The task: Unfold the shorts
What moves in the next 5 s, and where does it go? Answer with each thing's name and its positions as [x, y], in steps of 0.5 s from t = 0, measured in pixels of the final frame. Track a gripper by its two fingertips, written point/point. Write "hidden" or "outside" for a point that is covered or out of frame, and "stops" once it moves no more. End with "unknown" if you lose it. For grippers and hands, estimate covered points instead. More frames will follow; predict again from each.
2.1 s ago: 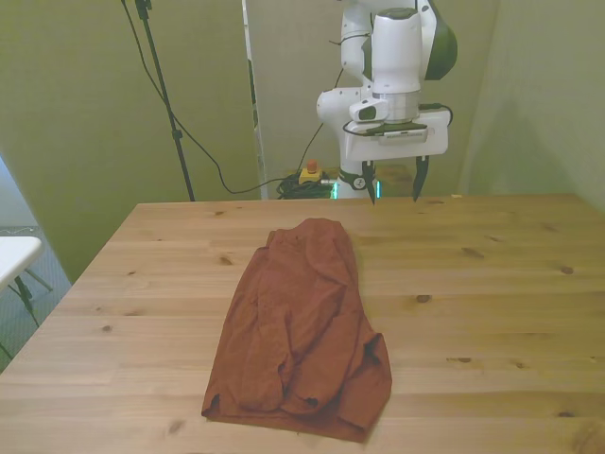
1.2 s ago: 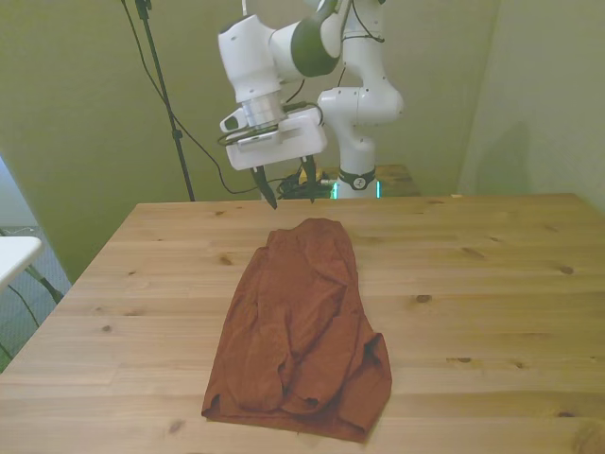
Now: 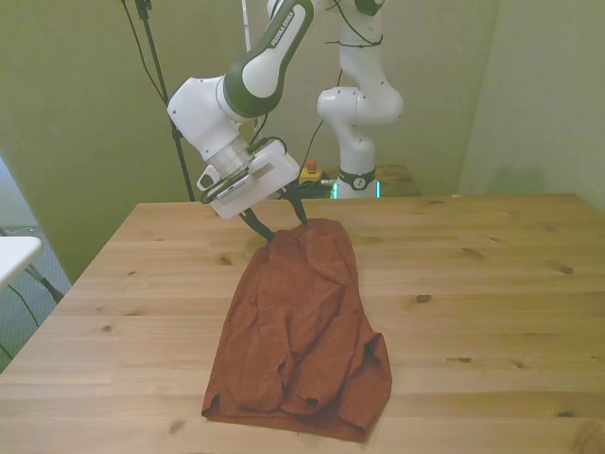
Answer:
rust-brown shorts: [298, 335] [298, 335] [299, 335] [301, 335] [303, 333] [306, 331] [312, 330] [319, 328] stops
gripper: [275, 237]/[304, 222] [278, 237]/[304, 224] [286, 233]/[301, 226] [302, 224]/[306, 222] [340, 216]/[340, 216] [381, 209]/[381, 209] [415, 212]/[415, 211] [426, 213]/[426, 213] [404, 221]/[419, 212] [312, 260]/[350, 253] [249, 300]/[282, 308]

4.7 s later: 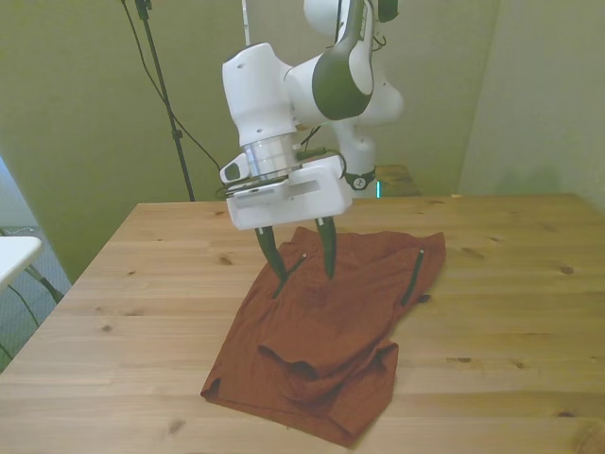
rust-brown shorts: [321, 329] [321, 329] [321, 329] [321, 329] [321, 329] [321, 329] [321, 329] [321, 329] [330, 330] [341, 333] [354, 337]
gripper: [284, 277]/[326, 275] [254, 318]/[288, 328] [296, 352]/[336, 362] [307, 355]/[346, 365] [313, 355]/[336, 361] [320, 357]/[329, 359] [326, 358]/[326, 358] [332, 358]/[332, 358] [408, 343]/[408, 343] [488, 360]/[488, 360] [557, 384]/[557, 384]

